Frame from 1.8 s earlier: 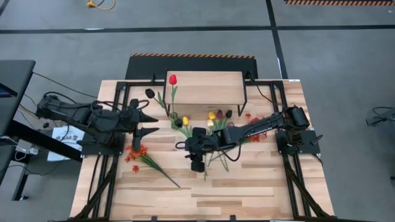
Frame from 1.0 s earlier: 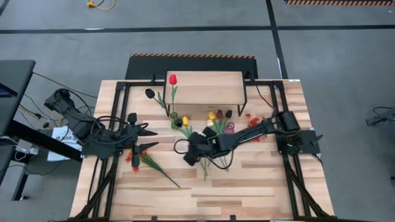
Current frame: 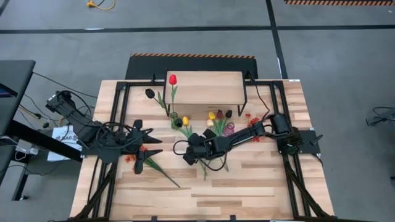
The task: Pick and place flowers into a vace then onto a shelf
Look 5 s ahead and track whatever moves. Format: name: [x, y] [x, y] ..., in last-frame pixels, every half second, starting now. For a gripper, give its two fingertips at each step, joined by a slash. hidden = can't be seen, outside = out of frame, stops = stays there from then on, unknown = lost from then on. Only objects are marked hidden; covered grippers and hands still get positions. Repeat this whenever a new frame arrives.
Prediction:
black tulip: [178, 122] [178, 122] [178, 122] [178, 122] [178, 122] [178, 122] [178, 122] [178, 122] [173, 123] [167, 125] [167, 125]

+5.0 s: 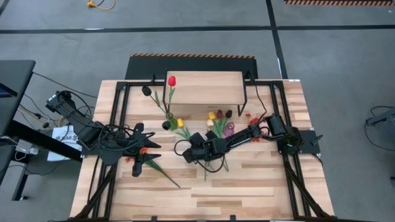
yellow tulip: [193, 144] [195, 143] [198, 146] [201, 153] [198, 173] [181, 194] [177, 198] [188, 200] [190, 196] [185, 187] [180, 178]
robot's left gripper: [161, 147]/[161, 155] [163, 149]/[163, 157] [161, 152]/[161, 159] [157, 155]/[156, 163] [156, 155]/[155, 163] [156, 152]/[156, 160] [156, 151]/[155, 159] [156, 152]/[156, 160] [173, 171]/[173, 179] [177, 173]/[177, 181] [180, 171]/[180, 181]
robot's right gripper: [194, 143]/[194, 143] [198, 140]/[198, 140] [199, 141]/[199, 141] [210, 147]/[210, 147] [203, 177]/[203, 177] [182, 199]/[182, 199] [178, 190]/[178, 190] [181, 184]/[181, 184] [200, 179]/[200, 179] [192, 174]/[192, 174] [186, 177]/[186, 177]

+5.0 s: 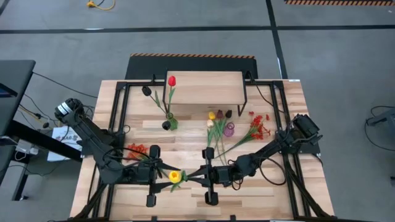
yellow tulip: [180, 178] [179, 176] [178, 174] [178, 172] [166, 167] [142, 145] [146, 109] [150, 110] [152, 108] [152, 101] [149, 101]
robot's left gripper: [180, 171]/[180, 181] [182, 168]/[182, 180] [186, 168]/[185, 180] [185, 173]/[185, 174] [177, 168]/[177, 168] [151, 141]/[151, 141] [149, 110]/[149, 110] [153, 111]/[153, 111] [153, 104]/[153, 104] [151, 96]/[151, 96] [149, 101]/[149, 101]
robot's right gripper: [186, 177]/[186, 177] [186, 177]/[186, 177] [185, 176]/[185, 176] [185, 176]/[185, 175] [184, 179]/[183, 172] [183, 181]/[183, 168] stops

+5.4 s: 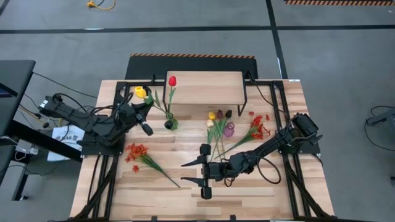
yellow tulip: [152, 102] [154, 102] [156, 103] [158, 105] [160, 109] stops
robot's left gripper: [153, 101]/[153, 101] [154, 102]/[154, 102] [157, 104]/[158, 104] [157, 104]/[160, 107] [154, 102]/[161, 109] [156, 101]/[162, 110] [154, 122]/[154, 134] [153, 133]/[153, 145] stops
robot's right gripper: [182, 177]/[182, 167] [182, 177]/[182, 167] [182, 177]/[182, 167] [182, 177]/[182, 167] [182, 177]/[182, 167] [182, 177]/[181, 167] [179, 184]/[178, 174] [181, 177]/[181, 169] [169, 179]/[169, 174] [167, 180]/[168, 175] [169, 176]/[169, 173]

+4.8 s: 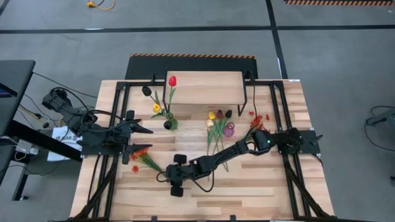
orange flower bunch: [148, 163] [145, 168] [144, 172] [144, 170] [144, 168] [148, 167] [154, 166] [160, 165] [164, 178] [159, 208] [142, 190]
robot's right gripper: [168, 179]/[168, 175] [170, 174]/[170, 174] [173, 173]/[173, 172] [172, 179]/[172, 179] [170, 178]/[170, 171] [171, 175]/[172, 169] [173, 168]/[173, 168] [185, 168]/[185, 168] [194, 176]/[194, 176] [192, 194]/[192, 194] [187, 175]/[187, 175]

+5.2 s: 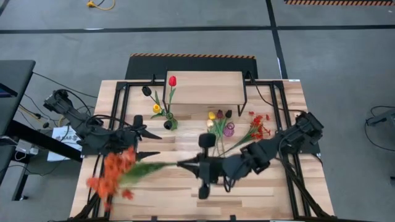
orange flower bunch: [129, 173] [122, 157] [122, 155] [123, 154] [126, 144] [128, 145] [139, 150] [144, 149] stops
robot's left gripper: [162, 139]/[161, 152] [164, 139]/[163, 153] [164, 142]/[161, 156] [163, 144]/[161, 156] [159, 148]/[159, 148] [157, 156]/[157, 156] [166, 159]/[166, 159] [171, 158]/[171, 159] [171, 158]/[171, 158] [173, 159]/[173, 159] [174, 156]/[174, 157]
robot's right gripper: [178, 162]/[178, 162] [170, 154]/[170, 154] [169, 152]/[169, 152] [169, 151]/[169, 151] [171, 152]/[171, 150] [170, 154]/[171, 149] [168, 161]/[169, 150] [168, 159]/[169, 148] [167, 157]/[168, 146] [166, 156]/[166, 146] [167, 151]/[167, 151]

